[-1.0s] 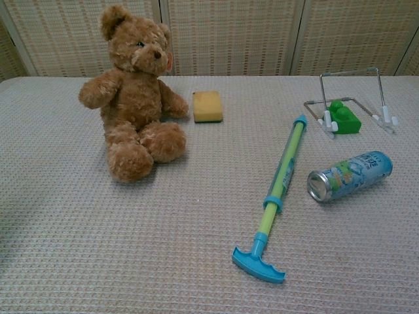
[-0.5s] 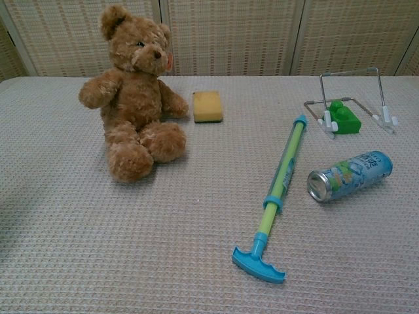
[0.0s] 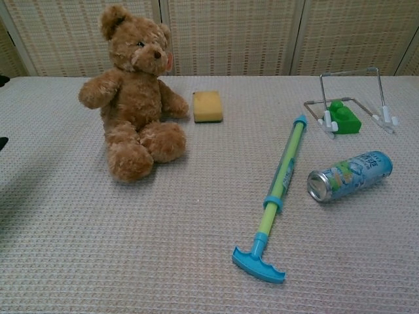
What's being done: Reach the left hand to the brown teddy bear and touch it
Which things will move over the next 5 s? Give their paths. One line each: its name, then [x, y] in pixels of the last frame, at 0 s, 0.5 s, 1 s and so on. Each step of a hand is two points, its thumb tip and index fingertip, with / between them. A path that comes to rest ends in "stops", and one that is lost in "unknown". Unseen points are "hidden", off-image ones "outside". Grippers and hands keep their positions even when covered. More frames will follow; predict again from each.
left robot hand: [7, 139]/[9, 79] [67, 123]/[62, 74] [95, 110]/[81, 69] [106, 103]/[88, 65] [105, 102]/[89, 65] [104, 109]/[90, 72] [99, 106]/[86, 69] [95, 93]/[83, 53] [99, 102]/[89, 65] [101, 102]/[94, 67] [99, 102]/[90, 64]

